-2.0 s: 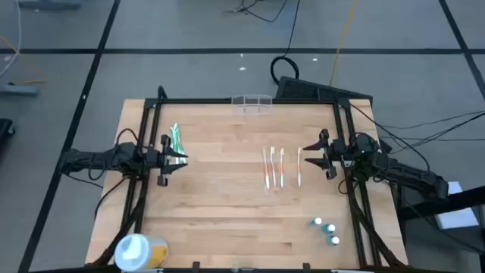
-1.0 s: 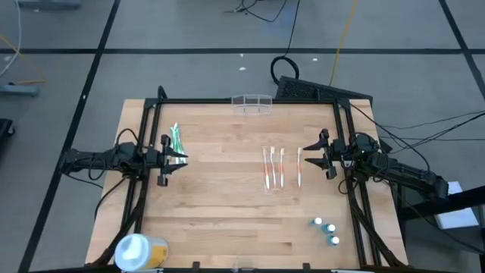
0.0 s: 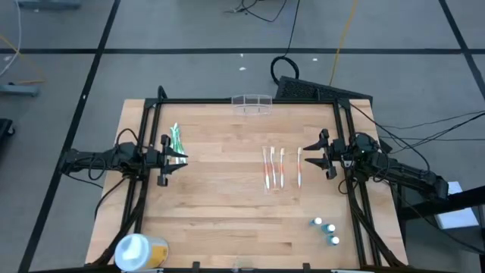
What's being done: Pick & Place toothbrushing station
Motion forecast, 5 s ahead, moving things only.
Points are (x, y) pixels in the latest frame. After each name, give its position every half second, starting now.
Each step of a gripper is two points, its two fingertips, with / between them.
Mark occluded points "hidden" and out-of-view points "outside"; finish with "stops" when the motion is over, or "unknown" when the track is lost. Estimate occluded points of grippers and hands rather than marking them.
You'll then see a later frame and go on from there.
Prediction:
robot's right gripper: (303, 162)/(301, 153) (303, 162)/(301, 153) (303, 162)/(301, 153) (306, 150)/(303, 145) (339, 179)/(329, 170) (303, 214)/(297, 200) (309, 225)/(308, 211) (319, 227)/(319, 214) stops

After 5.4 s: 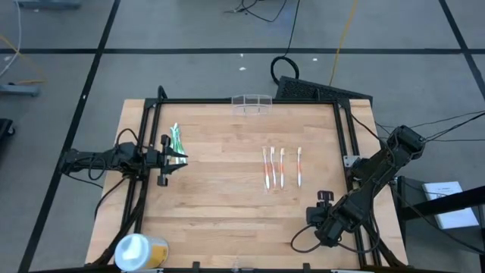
small blue bottle with white cap: hidden hidden hidden hidden hidden hidden hidden hidden hidden (295, 212) (276, 192)
robot's right gripper: (318, 225)/(318, 215) (321, 224)/(321, 216) (321, 228)/(320, 220) (318, 226)/(318, 217) (318, 226)/(318, 217) (318, 225)/(317, 217) (317, 225)/(317, 216) (317, 224)/(316, 219) (309, 224)/(308, 219) (296, 216)/(295, 211) (281, 200)/(280, 195)

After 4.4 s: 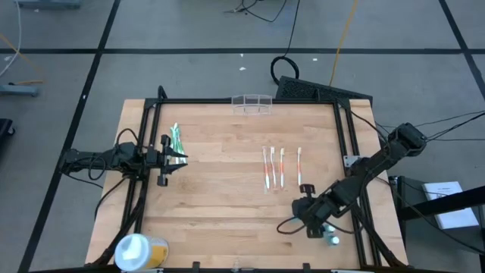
small blue bottle with white cap: (299, 216) (280, 196) (261, 175) (255, 150) (249, 135) (245, 124) (250, 116) (259, 117) (258, 130) (256, 155) (254, 161)
robot's right gripper: (298, 218)/(298, 213) (284, 203)/(283, 198) (264, 179)/(264, 174) (259, 148)/(259, 143) (256, 136)/(257, 132) (248, 124)/(250, 120) (249, 116)/(251, 112) (261, 119)/(263, 115) (260, 127)/(261, 124) (259, 157)/(259, 153) (257, 163)/(257, 158)

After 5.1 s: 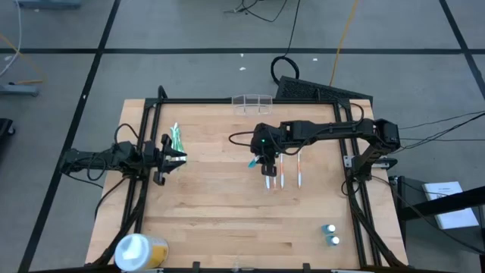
small blue bottle with white cap: (254, 162) (250, 161) (249, 158) (248, 156) (247, 153) (247, 151) (249, 144) (254, 139) (256, 143) stops
robot's left gripper: (187, 156)/(186, 162) (196, 143)/(198, 149) (227, 141)/(231, 154) (247, 147)/(250, 160) (250, 145)/(252, 155) (251, 149)/(252, 153) (257, 143)/(258, 147) (258, 135)/(258, 138) (260, 142)/(260, 146) (260, 143)/(260, 147) (260, 144)/(260, 151)
robot's right gripper: (257, 163)/(257, 158) (253, 160)/(253, 156) (250, 156)/(250, 152) (249, 155)/(250, 150) (249, 155)/(250, 150) (249, 155)/(249, 150) (263, 148)/(266, 139) (258, 148)/(260, 139) (253, 151)/(254, 141) (252, 151)/(252, 146) (252, 151)/(252, 148)

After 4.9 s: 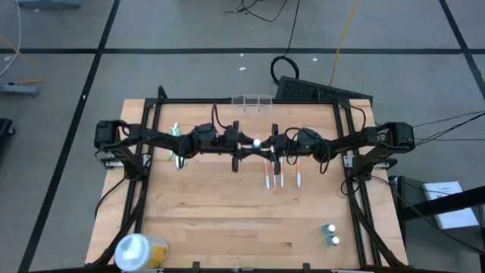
small blue bottle with white cap: (256, 146) (255, 146) (255, 146) (256, 146) (256, 146) (256, 146) (256, 146) (253, 126) (250, 102) hidden hidden
robot's left gripper: (261, 144)/(261, 150) (252, 133)/(253, 146) (253, 139)/(253, 152) (256, 136)/(255, 149) (257, 137)/(256, 148) (256, 136)/(255, 146) (256, 140)/(256, 145) (254, 126)/(255, 130) (248, 92)/(249, 96) (245, 87)/(246, 90) (247, 90)/(248, 93)
robot's right gripper: (252, 150)/(252, 147) (252, 152)/(252, 149) (252, 153)/(252, 149) (252, 153)/(252, 149) (252, 153)/(252, 149) (252, 153)/(252, 149) (252, 153)/(252, 149) (253, 151)/(253, 144) (256, 149)/(257, 141) (272, 148)/(272, 139) (272, 146)/(272, 138)

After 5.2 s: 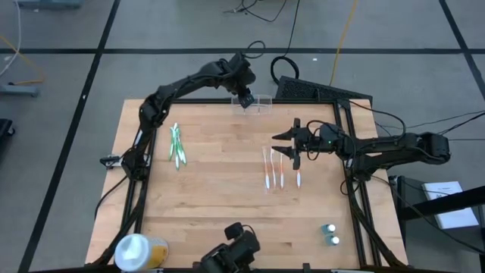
robot's left gripper: (248, 92)/(249, 95) (246, 93)/(248, 96) (247, 94)/(249, 97) (247, 99)/(249, 102) (246, 97)/(248, 99) (243, 93)/(249, 100) (243, 90)/(249, 98) (246, 81)/(251, 89) (238, 100)/(241, 112) (211, 114)/(212, 126) (213, 124)/(214, 136)
robot's right gripper: (272, 146)/(272, 138) (272, 146)/(272, 138) (272, 146)/(272, 138) (272, 146)/(272, 138) (272, 146)/(272, 138) (272, 147)/(272, 138) (272, 147)/(272, 139) (272, 148)/(272, 139) (281, 162)/(278, 154) (309, 201)/(300, 194) (301, 208)/(297, 198)

